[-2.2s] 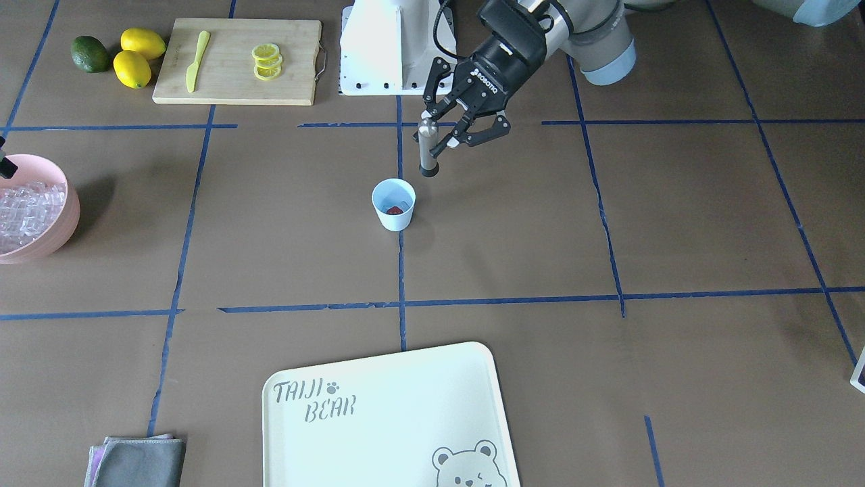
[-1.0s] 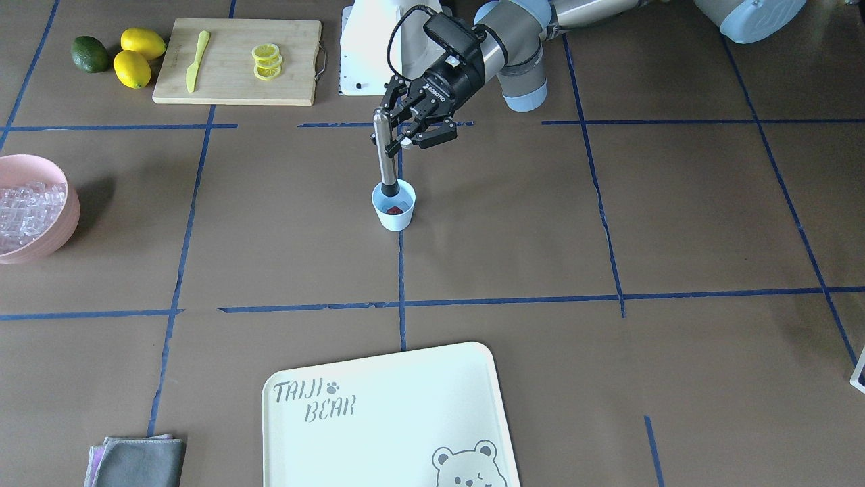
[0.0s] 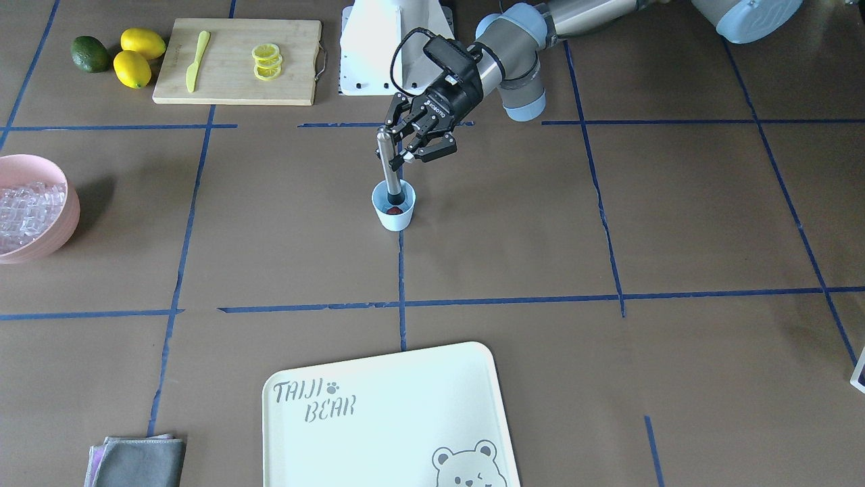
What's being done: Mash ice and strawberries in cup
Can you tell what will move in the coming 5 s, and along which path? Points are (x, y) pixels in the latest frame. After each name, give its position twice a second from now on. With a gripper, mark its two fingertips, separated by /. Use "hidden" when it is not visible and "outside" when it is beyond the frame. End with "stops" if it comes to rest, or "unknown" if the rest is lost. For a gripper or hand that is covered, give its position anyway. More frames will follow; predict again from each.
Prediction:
steel muddler with black tip: (389, 168) (373, 152) (372, 146) (402, 163) (508, 212) (622, 225) (739, 202) (769, 193) (784, 187) (781, 192) (776, 199)
robot's left gripper: (389, 168)/(378, 158) (377, 160)/(366, 149) (364, 142)/(352, 130) (397, 160)/(382, 150) (486, 224)/(469, 216) (660, 257)/(643, 251) (757, 223)/(742, 222) (790, 194)/(774, 195) (794, 206)/(779, 207) (792, 216)/(778, 217) (784, 221)/(770, 222)

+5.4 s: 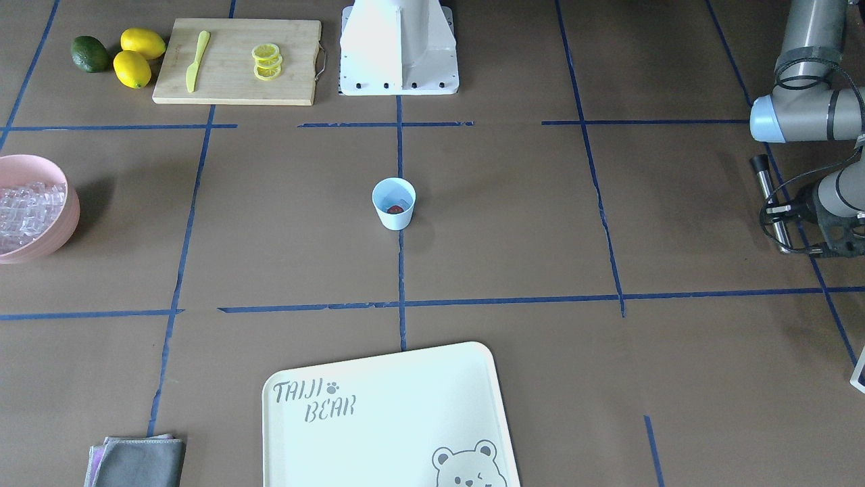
robot's left gripper: (777, 220)/(762, 221) (776, 219)/(762, 220) (784, 219)/(757, 221) (794, 216)/(748, 217) (834, 183)/(780, 180) outside/(843, 151) outside outside outside outside outside

